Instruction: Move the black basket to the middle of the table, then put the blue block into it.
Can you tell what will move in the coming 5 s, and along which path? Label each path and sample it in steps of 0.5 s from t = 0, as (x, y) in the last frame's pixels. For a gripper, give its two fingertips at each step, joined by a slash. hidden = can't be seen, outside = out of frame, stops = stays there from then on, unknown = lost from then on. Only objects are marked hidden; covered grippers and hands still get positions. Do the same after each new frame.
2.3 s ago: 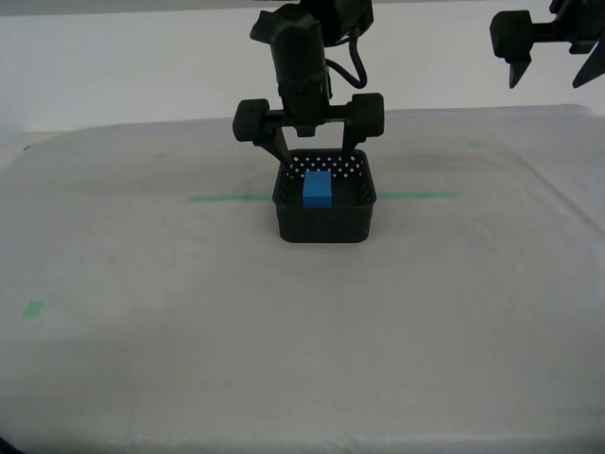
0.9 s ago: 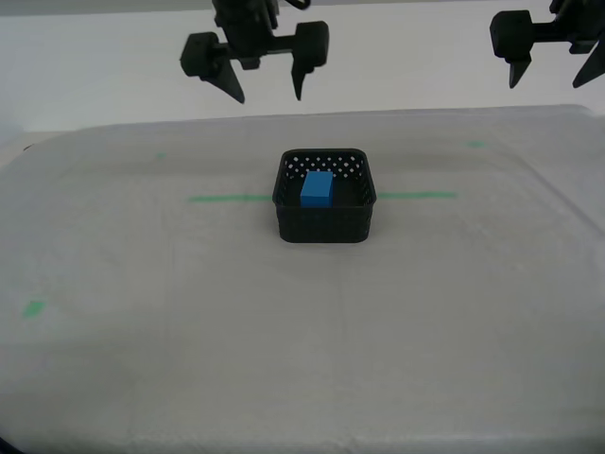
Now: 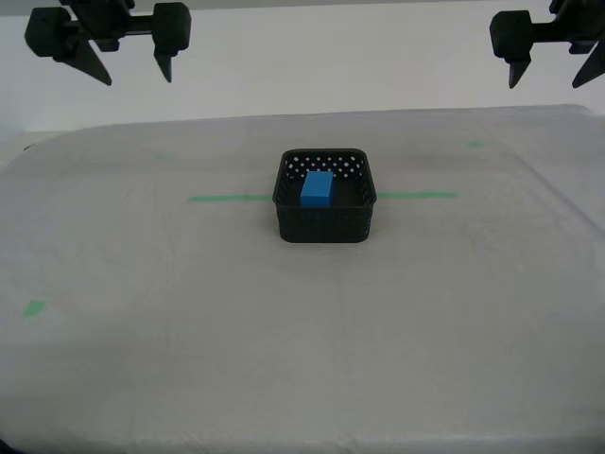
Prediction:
left gripper: (110, 85)/(170, 82) (97, 96)/(157, 94) stops

